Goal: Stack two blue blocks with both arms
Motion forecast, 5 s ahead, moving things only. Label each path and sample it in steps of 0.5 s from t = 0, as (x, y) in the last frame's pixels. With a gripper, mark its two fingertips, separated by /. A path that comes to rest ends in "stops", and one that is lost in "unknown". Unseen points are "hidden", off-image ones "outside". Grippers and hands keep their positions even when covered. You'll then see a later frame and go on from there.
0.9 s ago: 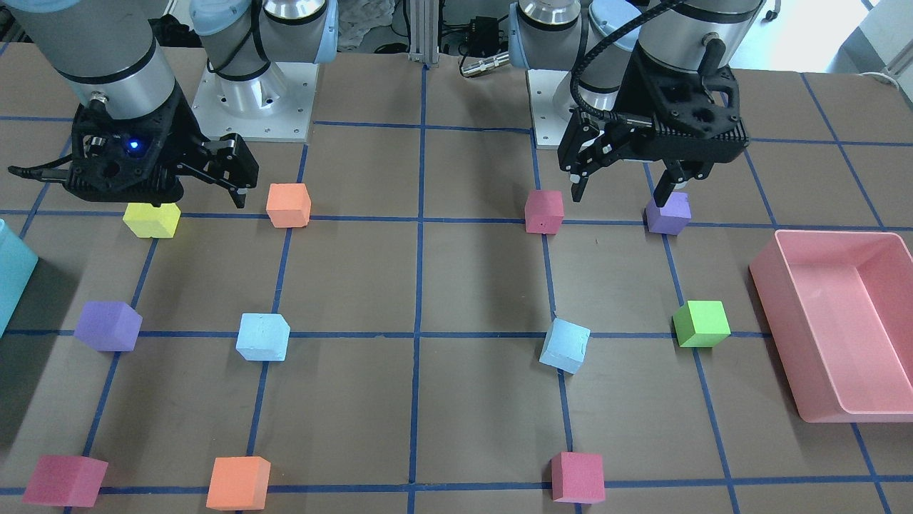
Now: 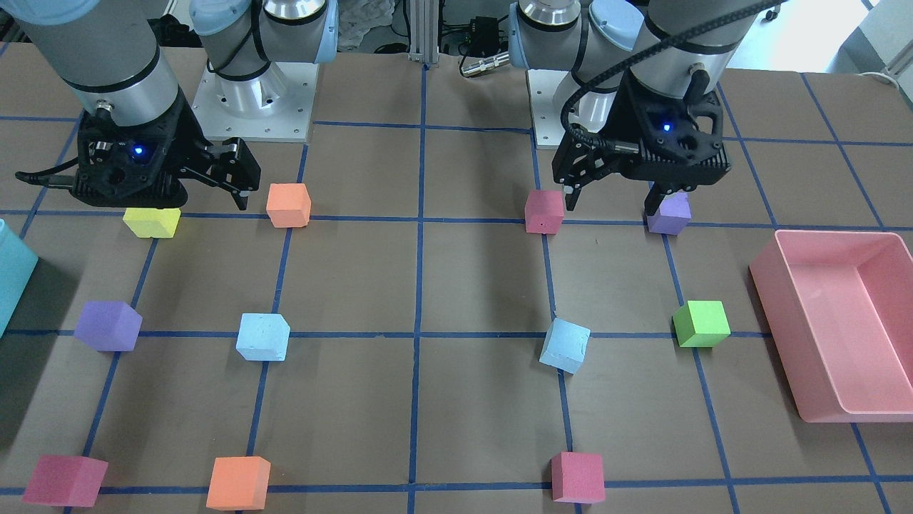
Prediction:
light blue block: (262, 337) (262, 337) (262, 337) (263, 337) (265, 337) (280, 344) (294, 351) (345, 342) (396, 334) (412, 330) (413, 329)
robot's left gripper: (643, 214)/(572, 208) (611, 272)/(549, 266) (597, 330)/(540, 318) (592, 364)/(538, 348) (587, 360)/(536, 342) (577, 357)/(541, 344) (576, 363)/(547, 353) (582, 363)/(551, 357) (586, 359)/(554, 354) (584, 356)/(552, 351) (577, 353)/(545, 349)
robot's right gripper: (242, 205)/(167, 204) (249, 210)/(176, 210) (259, 273)/(193, 273) (274, 327)/(215, 327) (282, 338)/(227, 338) (279, 345)/(239, 345) (312, 354)/(279, 351) (392, 341)/(360, 336) (419, 332)/(391, 330) (430, 331)/(402, 330) (435, 330)/(383, 333)

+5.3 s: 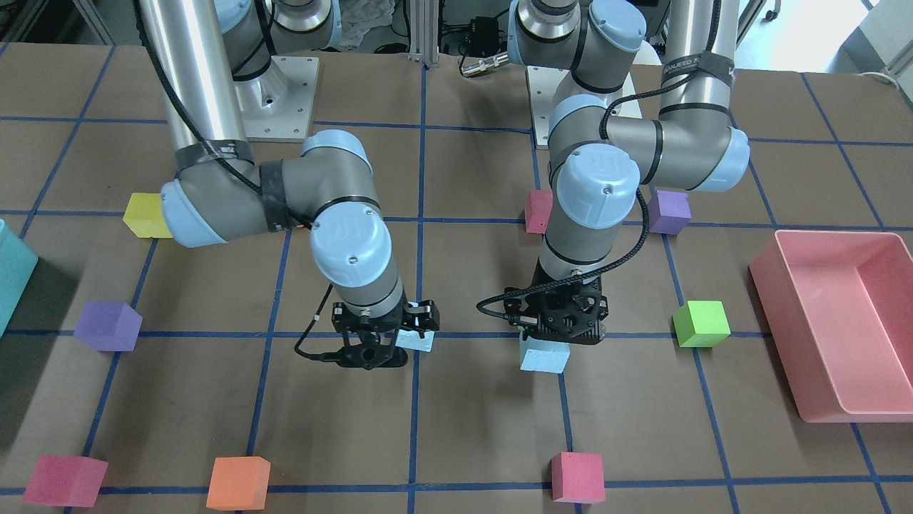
light blue block: (546, 348) (501, 330) (455, 312) (416, 299) (414, 310) stops
robot's left gripper: (560, 349)/(528, 346) (512, 327)/(480, 324) (453, 302)/(422, 299) (428, 299)/(397, 296) (425, 312)/(394, 309) (427, 313)/(396, 310) (428, 314)/(397, 311) (437, 312)/(385, 307) (481, 308)/(420, 304) (603, 258)/(535, 250) (669, 187)/(596, 179)
robot's right gripper: (421, 331)/(367, 332) (309, 309)/(248, 306) (249, 258)/(183, 249) (239, 233)/(170, 224) (242, 223)/(171, 218) (242, 214)/(171, 210) (243, 204)/(172, 199) stops

